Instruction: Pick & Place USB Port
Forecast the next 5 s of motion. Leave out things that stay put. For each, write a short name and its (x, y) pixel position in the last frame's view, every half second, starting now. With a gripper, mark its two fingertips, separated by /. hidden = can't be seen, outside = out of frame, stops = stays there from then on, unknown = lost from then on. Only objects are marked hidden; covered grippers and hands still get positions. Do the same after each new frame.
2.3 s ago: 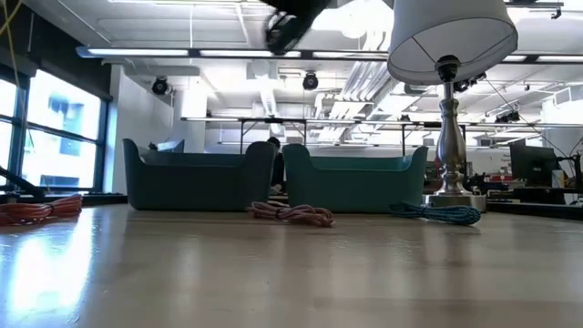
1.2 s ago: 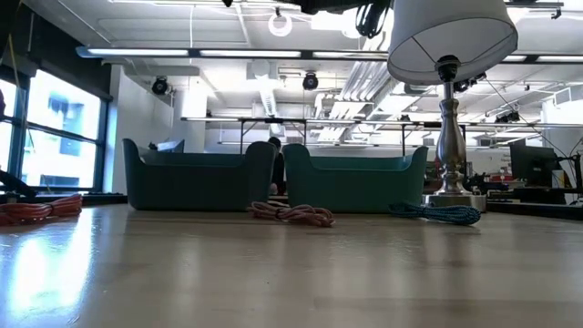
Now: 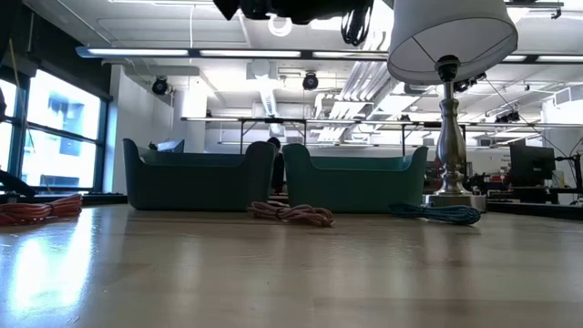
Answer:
dark grey cable bundle: (358, 13) (363, 27) (369, 42) (356, 90) (341, 167) hidden hidden hidden hidden hidden hidden
pink cable bundle: (291, 214) (291, 214) (291, 214) (291, 214) (291, 214) (291, 214) (291, 214) (282, 213) (271, 211) (261, 209) (274, 172)
robot's left gripper: outside (344, 11)/(336, 8) outside (187, 7)/(179, 7) (169, 28)/(160, 28) (151, 46)/(139, 45) (127, 52)/(115, 51) (89, 87)/(75, 86) (93, 97)/(79, 96) (108, 97)/(95, 97) (123, 113)/(110, 114)
robot's right gripper: outside outside (358, 33)/(359, 32) (346, 89)/(346, 88) (331, 98)/(339, 100) (314, 70)/(316, 83) (282, 154)/(286, 153) (299, 173)/(307, 173) (294, 209)/(302, 206) (295, 233)/(300, 231) (326, 214)/(326, 213)

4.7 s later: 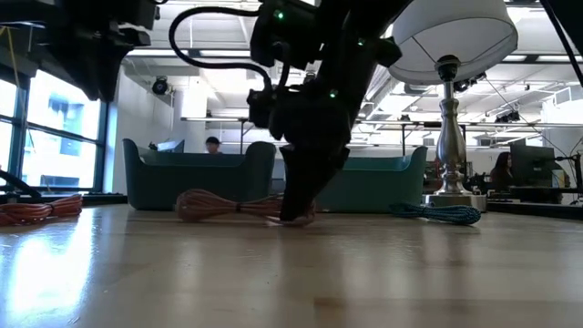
pink cable bundle: (245, 207) (293, 149) (381, 13) (365, 5) (346, 3) (325, 4) (306, 7) (286, 24) (240, 66) hidden hidden
robot's left gripper: (110, 97)/(97, 97) (149, 115)/(136, 117) (237, 67)/(228, 70) outside (266, 0)/outside outside outside outside (226, 62)/(225, 63) (206, 120)/(203, 122) (205, 136)/(195, 145)
robot's right gripper: (298, 233)/(298, 233) (345, 154)/(345, 154) (367, 20)/(367, 20) (348, 1)/(348, 0) outside outside (293, 12)/(293, 12) (291, 23)/(292, 23) outside outside (334, 3)/(338, 0)

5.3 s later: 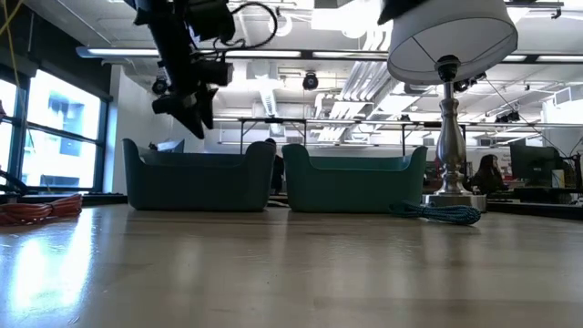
blue cable bundle: (435, 213) (435, 213) (435, 213) (435, 213) (437, 197) (425, 150) (397, 56) (378, 65) (363, 71) hidden hidden
robot's left gripper: (208, 127)/(200, 136) (255, 63)/(240, 52) (256, 52)/(237, 38) (255, 53)/(236, 39) (248, 56)/(227, 41) (252, 47)/(230, 35) (265, 37)/(256, 44) (252, 13)/(248, 21) (250, 16)/(246, 19) (249, 27)/(244, 28) (230, 41)/(221, 38)
robot's right gripper: (378, 29)/(382, 28) (431, 81)/(439, 80) (466, 168)/(473, 161) (432, 209)/(440, 205) (443, 237)/(445, 236) (429, 164)/(429, 163) (395, 63)/(396, 63) (374, 71)/(374, 71) (360, 91)/(361, 91) (361, 129)/(361, 129) (366, 132)/(368, 132)

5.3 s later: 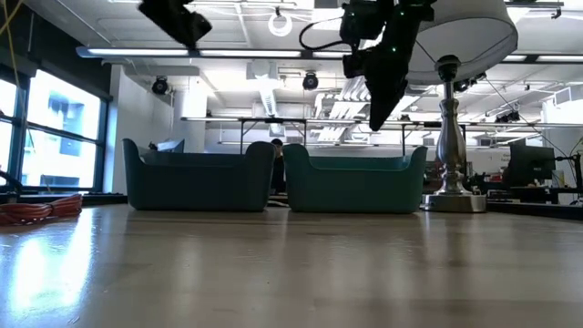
red-orange cable bundle: (38, 210) (38, 210) (38, 210) (38, 210) (39, 210) (46, 210) (88, 166) (170, 60) (198, 75) (209, 108) (212, 138)
robot's left gripper: (192, 51)/(180, 43) (135, 85)/(125, 75) (62, 135)/(62, 139) (54, 162)/(65, 165) (45, 182)/(56, 187) (32, 208)/(37, 217) (82, 189)/(82, 189) (178, 45)/(178, 45) (188, 75)/(188, 75) (204, 103)/(204, 103) (208, 134)/(208, 134)
robot's right gripper: (370, 130)/(373, 133) (377, 114)/(371, 121) (430, 106)/(417, 106) (475, 83)/(446, 87) (534, 59)/(481, 65) (571, 43)/(503, 54) outside/(532, 32) outside/(539, 2) (538, 5)/(507, 13) outside/(508, 11) outside/(520, 14)

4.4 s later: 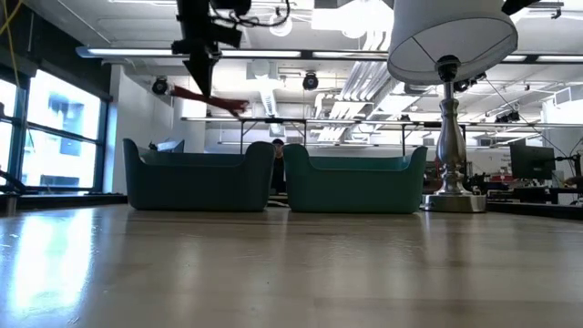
red-orange cable bundle: (209, 100) (212, 138) hidden hidden hidden hidden hidden hidden hidden hidden hidden
black cable bundle: hidden hidden hidden hidden hidden hidden hidden hidden (544, 75) (441, 88) (337, 100)
robot's left gripper: (204, 96)/(204, 96) (209, 133)/(209, 133) (206, 134)/(203, 133) (217, 124)/(211, 117) (259, 82)/(246, 71) outside outside outside outside outside outside
robot's right gripper: outside/(507, 11) outside/(514, 13) outside/(529, 12) outside outside outside outside outside (488, 74)/(487, 73) (343, 46)/(343, 46) (330, 102)/(330, 102)

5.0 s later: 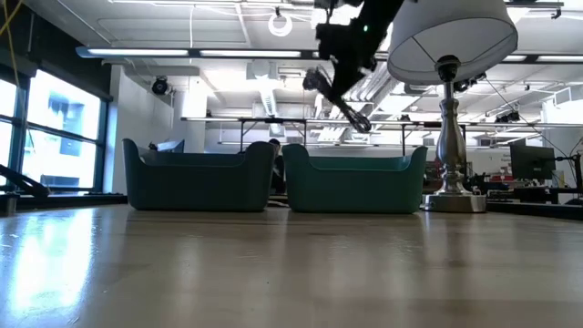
black USB cable bundle: hidden hidden hidden hidden hidden hidden (75, 40) (222, 39) (232, 75) (221, 97) hidden
robot's left gripper: outside outside outside outside outside outside (82, 129)/(79, 130) (225, 48)/(225, 49) (234, 87)/(234, 87) (212, 120)/(212, 120) (202, 143)/(200, 144)
robot's right gripper: (330, 102)/(330, 102) (320, 121)/(328, 122) (310, 109)/(315, 113) (307, 89)/(308, 97) (310, 67)/(309, 82) (327, 37)/(318, 61) outside outside outside outside outside

